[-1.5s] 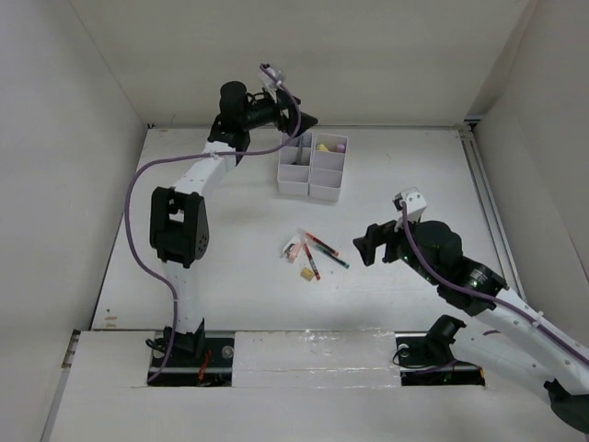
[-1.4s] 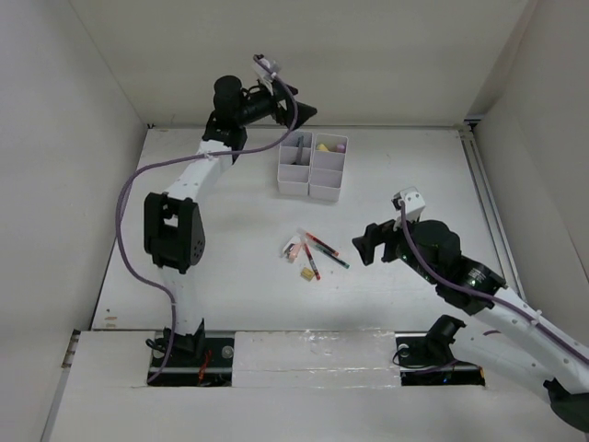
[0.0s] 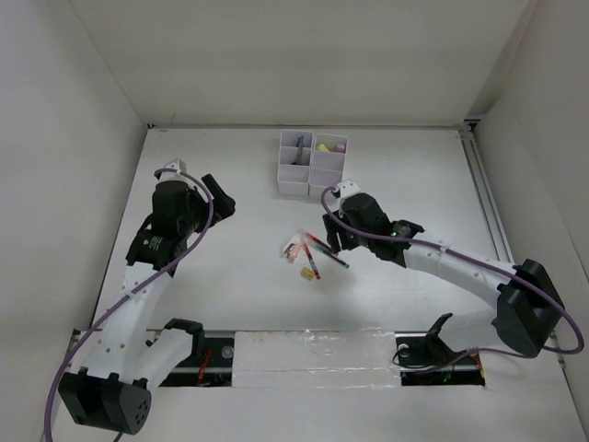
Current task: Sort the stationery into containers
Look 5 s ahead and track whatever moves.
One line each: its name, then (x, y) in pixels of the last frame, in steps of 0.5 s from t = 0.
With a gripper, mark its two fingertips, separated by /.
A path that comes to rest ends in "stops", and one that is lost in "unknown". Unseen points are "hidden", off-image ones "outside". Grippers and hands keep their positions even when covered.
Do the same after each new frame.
orange pen: (319, 242) (319, 242) (319, 242) (321, 243) (325, 242) (327, 227) (318, 216) (309, 215) (309, 213) (321, 180) hidden
robot's left gripper: (203, 215)/(233, 201) (206, 214)/(237, 202) (207, 214)/(238, 203) (208, 214)/(239, 203) (210, 214)/(241, 204) (226, 213)/(254, 205) (283, 219)/(305, 215) (291, 203)/(309, 199) (306, 199)/(307, 199) (324, 157)/(327, 157) (329, 132)/(331, 132)
robot's right gripper: (329, 239)/(347, 230) (329, 235)/(340, 228) (323, 240)/(331, 234) (323, 245)/(331, 239) (327, 243)/(329, 242) (332, 240)/(334, 239) (317, 214)/(319, 213) (310, 220)/(312, 219) (306, 222)/(308, 221) (327, 219)/(355, 211) (363, 224)/(393, 217)

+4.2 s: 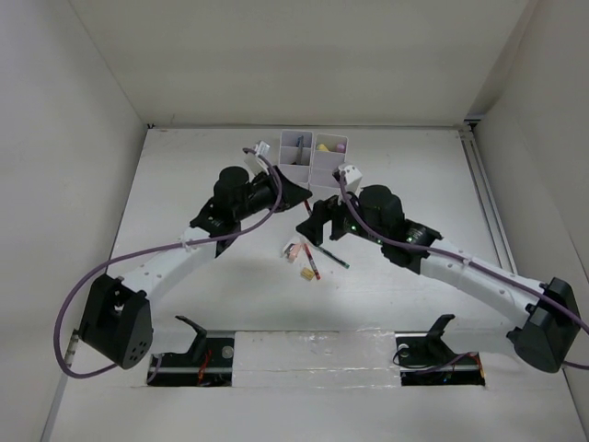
orange pen: (309, 210) (329, 157) hidden hidden hidden (335, 168) stops
green pen: (330, 255) (330, 255) (330, 255) (330, 255) (330, 255) (331, 254) (334, 249) (339, 239) (343, 231) (341, 228) (331, 170)
robot's left gripper: (309, 192)/(311, 192) (327, 136)/(330, 136) (324, 131)/(326, 131) (322, 133)/(331, 132) (313, 133)/(344, 132) (259, 119)/(294, 110) (247, 165)/(281, 157) (290, 190)/(318, 189) (330, 207)/(351, 210) (348, 210)/(349, 210) (334, 154)/(337, 154)
robot's right gripper: (297, 226)/(319, 213) (347, 217)/(377, 211) (365, 226)/(394, 219) (363, 229)/(392, 220) (334, 250)/(362, 238) (325, 257)/(342, 248) (332, 250)/(332, 250) (343, 239)/(344, 239) (342, 225)/(343, 225) (337, 225)/(341, 224) (350, 231)/(376, 225)

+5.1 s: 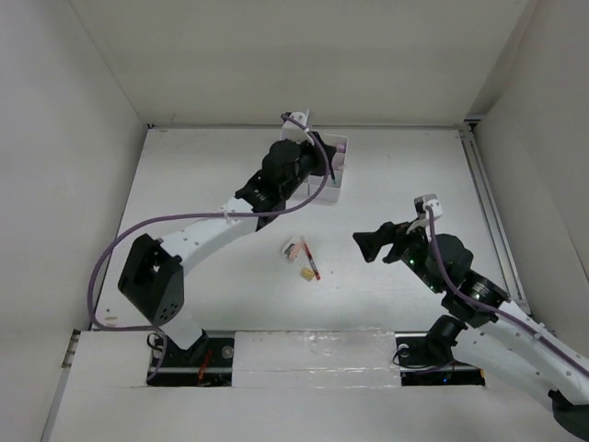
green pen: (330, 164) (332, 146) (330, 152) hidden hidden (333, 166) stops
red pen: (310, 259) (310, 259) (310, 259) (310, 259) (310, 259) (310, 259) (311, 259) (312, 258) (313, 257) (324, 249) (336, 240)
robot's left gripper: (331, 147)/(334, 147) (330, 124)/(333, 125) (328, 134)/(330, 134) (322, 131)/(339, 131) (312, 128)/(347, 127) (247, 156)/(281, 143) (237, 189)/(271, 178) (239, 192)/(272, 181) (242, 195)/(275, 185) (280, 205)/(309, 200) (324, 215)/(342, 215)
robot's right gripper: (354, 233)/(380, 226) (366, 241)/(392, 234) (365, 244)/(391, 236) (361, 245)/(389, 236) (334, 253)/(360, 241) (309, 249)/(327, 240) (298, 253)/(309, 248) (305, 254)/(315, 250) (312, 253)/(313, 253) (341, 239)/(343, 239) (333, 230)/(334, 229)

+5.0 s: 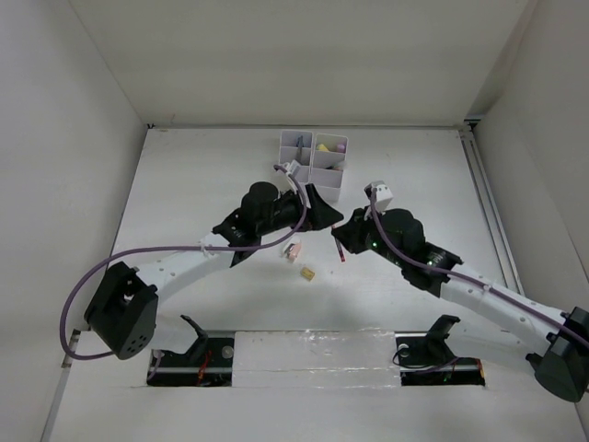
red pen: (336, 239) (334, 239) (335, 199) (320, 157) (318, 147) (322, 156) (332, 165) stops
robot's left gripper: (324, 215)/(342, 215) (336, 212)/(338, 212) (336, 175)/(338, 175) (318, 136)/(320, 136) (314, 123)/(317, 123) (317, 131)/(327, 130) (305, 124)/(338, 123) (237, 164)/(269, 148) (228, 210)/(259, 196) (228, 212)/(260, 198) (247, 214)/(277, 205)
robot's right gripper: (333, 230)/(334, 229) (330, 231)/(332, 230) (346, 224)/(373, 221) (367, 228)/(395, 226) (366, 231)/(394, 227) (365, 233)/(394, 228) (341, 246)/(368, 236) (308, 273)/(327, 256) (302, 278)/(316, 264) (305, 275)/(310, 269) (313, 268)/(317, 264)

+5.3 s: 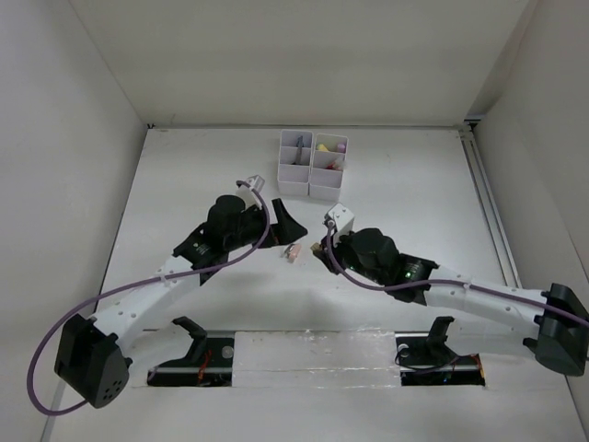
robot's left gripper: (282, 233)/(306, 230) (304, 239)/(318, 239) (314, 239)/(317, 239) (316, 239)/(317, 239) (306, 200)/(308, 199) (295, 167)/(297, 166) (295, 162)/(297, 161) (288, 169)/(303, 165) (269, 159)/(299, 148) (231, 199)/(262, 183) (221, 213)/(252, 198)
robot's right gripper: (314, 250)/(318, 246) (316, 247)/(320, 243) (311, 248)/(315, 243) (303, 254)/(323, 234) (317, 245)/(343, 225) (340, 246)/(367, 227) (346, 249)/(373, 229) (345, 249)/(373, 229) (325, 260)/(352, 243) (276, 249)/(308, 250) (278, 251)/(308, 258)

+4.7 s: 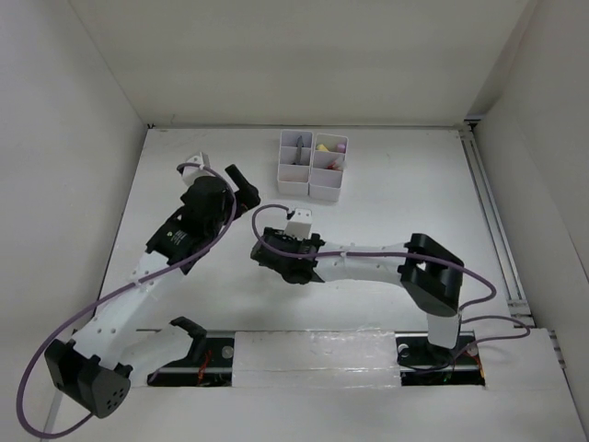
pink and white mini stapler: hidden hidden hidden hidden hidden (306, 250) (311, 243) (312, 239) (310, 204) (318, 180) (329, 176)
robot's left gripper: (225, 205)/(255, 189) (220, 217)/(251, 201) (215, 218)/(245, 200) (222, 218)/(251, 201) (277, 232)/(301, 227) (295, 232)/(312, 231) (302, 236)/(314, 235) (309, 237)/(313, 237) (305, 193)/(311, 191) (315, 178)/(322, 176) (328, 171)/(335, 172)
robot's right gripper: (270, 251)/(302, 255) (281, 246)/(310, 255) (287, 247)/(305, 252) (301, 254)/(311, 257) (304, 258)/(310, 249) (303, 261)/(308, 250) (307, 246)/(314, 236) (306, 244)/(313, 234) (341, 221)/(374, 213) (380, 224)/(414, 226) (377, 228)/(412, 226)

